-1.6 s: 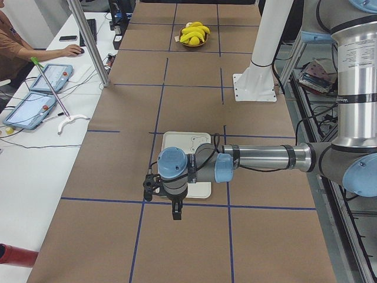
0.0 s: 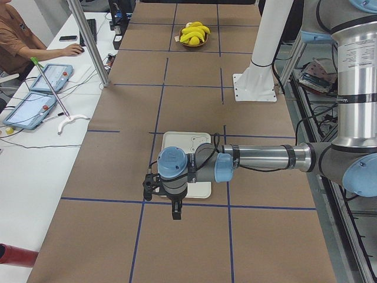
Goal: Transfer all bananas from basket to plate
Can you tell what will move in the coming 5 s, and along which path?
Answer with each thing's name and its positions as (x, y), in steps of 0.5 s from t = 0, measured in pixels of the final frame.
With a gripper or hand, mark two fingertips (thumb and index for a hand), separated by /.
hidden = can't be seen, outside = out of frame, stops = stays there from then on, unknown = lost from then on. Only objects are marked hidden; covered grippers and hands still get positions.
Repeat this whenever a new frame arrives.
yellow banana: (194, 25) (194, 25) (194, 25) (194, 25) (194, 25) (194, 25) (193, 25) (190, 20) (185, 12) (179, 10) (172, 24)
hand on the left: outside outside outside (86, 28)/(92, 24) (85, 29)/(92, 25) (85, 29)/(92, 25) (85, 29)/(92, 25) (83, 31)/(89, 27) (79, 33)/(84, 31) stops
robot's left gripper: (178, 214)/(179, 192) (178, 214)/(179, 191) (177, 213)/(179, 191) (177, 213)/(178, 191) (177, 213)/(178, 191) (176, 212)/(178, 190) (176, 212)/(177, 190) (175, 212)/(176, 189) (175, 211)/(176, 189) (173, 207)/(175, 185) (166, 192)/(169, 170)
robot's right gripper: outside outside (197, 10)/(194, 7) (199, 20)/(196, 17) (200, 23)/(197, 21) (200, 25)/(197, 22) (200, 26)/(198, 24) (199, 26)/(198, 25) (194, 14)/(193, 13) (185, 8)/(184, 7) (172, 18)/(172, 18)

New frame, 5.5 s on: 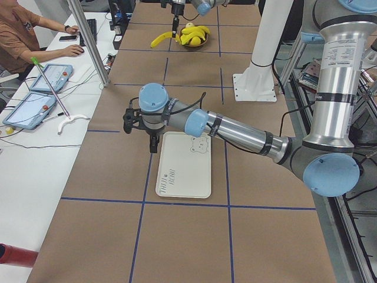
yellow banana: (165, 38) (170, 45) (176, 52) (180, 58) (181, 57) (182, 56) (182, 55) (182, 63) (180, 97) (179, 131) (179, 156)
robot's left gripper: (155, 150)/(157, 130) (159, 108)/(158, 90) (171, 74)/(167, 57) (179, 64)/(174, 49) (182, 60)/(177, 45) (182, 60)/(176, 46) (180, 56)/(178, 50) (180, 57)/(178, 52) (176, 83)/(174, 78) (174, 133)/(173, 128) (176, 164)/(174, 159)
robot's right gripper: (174, 38)/(175, 38) (185, 52)/(185, 52) (191, 58)/(191, 57) (192, 56)/(192, 56) (192, 56)/(192, 56) (194, 54)/(194, 55) (194, 54)/(194, 55) (197, 48)/(196, 50) (200, 42)/(198, 45) stops

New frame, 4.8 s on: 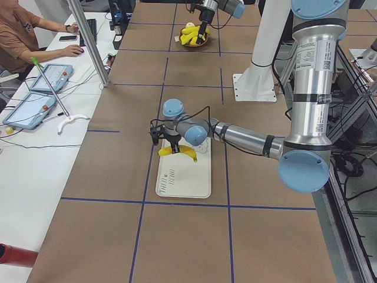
yellow banana: (178, 152) (181, 164) (183, 173) (183, 175) stops
robot's left gripper: (175, 155)/(174, 150) (178, 171)/(176, 166) (179, 177)/(177, 171) (176, 176)/(172, 161) (170, 160)/(168, 145) (171, 147)/(169, 132) (173, 142)/(170, 127) stops
robot's right gripper: (198, 43)/(197, 44) (198, 43)/(197, 45) (198, 43)/(197, 45) (195, 42)/(195, 43) (191, 30)/(192, 29) (193, 18)/(193, 15) (199, 18)/(197, 14) (200, 22)/(198, 18) (200, 25)/(198, 21) (200, 29)/(198, 25) (199, 30)/(198, 27)

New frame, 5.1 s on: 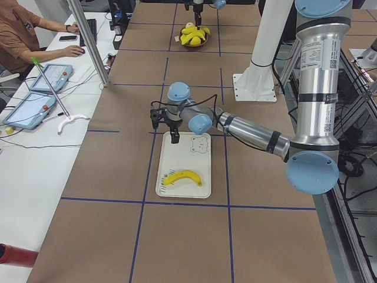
yellow banana: (194, 31) (194, 30) (194, 30) (194, 30) (194, 24) (194, 17) (194, 11) (187, 10) (181, 15) (180, 31) (184, 48)
robot's left gripper: (173, 142)/(170, 127) (173, 143)/(170, 128) (173, 143)/(170, 128) (173, 143)/(170, 128) (173, 142)/(170, 127) (173, 142)/(170, 127) (173, 142)/(170, 126) (173, 141)/(170, 126) (171, 133)/(168, 118) (168, 115)/(166, 100) (172, 88)/(169, 72)
robot's right gripper: (199, 30)/(198, 27) (198, 31)/(197, 28) (198, 31)/(197, 29) (198, 31)/(197, 29) (198, 26)/(197, 24) (197, 18)/(197, 17) (198, 10)/(197, 9) (190, 6)/(190, 4) (185, 14)/(184, 12) (184, 32)/(183, 31) (189, 48)/(188, 48)

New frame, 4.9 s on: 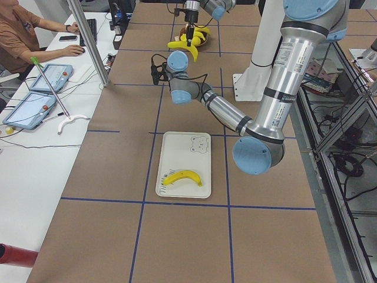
yellow banana: (184, 47) (189, 53) (192, 57) (193, 57) (194, 57) (193, 58) (189, 69) (182, 98) (185, 122) (188, 146) (189, 161)
hand on the right: (78, 48)/(84, 49) (78, 48)/(84, 49) (78, 48)/(84, 49) (78, 48)/(84, 49) (78, 48)/(84, 49) (78, 48)/(84, 50) (78, 48)/(84, 50) (78, 47)/(84, 49) (78, 46)/(84, 46) (79, 45)/(84, 43) (79, 44)/(84, 41)
robot's left gripper: (171, 91)/(169, 75) (178, 68)/(176, 52) (185, 62)/(183, 46) (189, 62)/(187, 47) (189, 58)/(188, 51) (189, 58)/(188, 52) (183, 68)/(182, 62) (175, 106)/(173, 101) (182, 148)/(180, 143) (184, 161)/(182, 156) (182, 166)/(180, 160)
robot's right gripper: (189, 46)/(188, 46) (194, 54)/(193, 54) (198, 56)/(197, 56) (200, 56)/(198, 56) (200, 56)/(199, 56) (203, 54)/(200, 55) (202, 49)/(199, 50) (199, 41)/(196, 42) (196, 37)/(194, 38) stops

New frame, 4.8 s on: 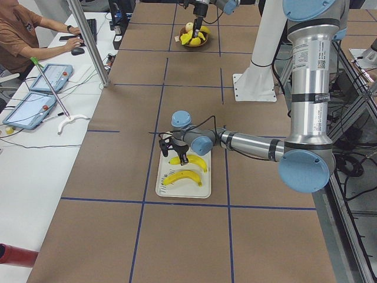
hand on the right: (79, 44)/(84, 41) (79, 44)/(85, 41) (80, 43)/(85, 41) (80, 43)/(86, 41) (80, 43)/(86, 41) (80, 43)/(86, 41) (79, 43)/(84, 39) (78, 44)/(83, 40) (78, 46)/(84, 46) (78, 48)/(84, 50) (78, 48)/(84, 50)
robot's left gripper: (183, 165)/(181, 160) (179, 169)/(176, 157) (172, 158)/(169, 143) (169, 140)/(165, 125) (168, 136)/(164, 121) stops
robot's right gripper: (195, 38)/(193, 39) (195, 38)/(193, 38) (198, 31)/(198, 30) (203, 30)/(201, 27) (201, 30)/(199, 28) (198, 30)/(197, 27) (197, 33)/(197, 30) (198, 35)/(198, 32) (199, 36)/(198, 33) stops

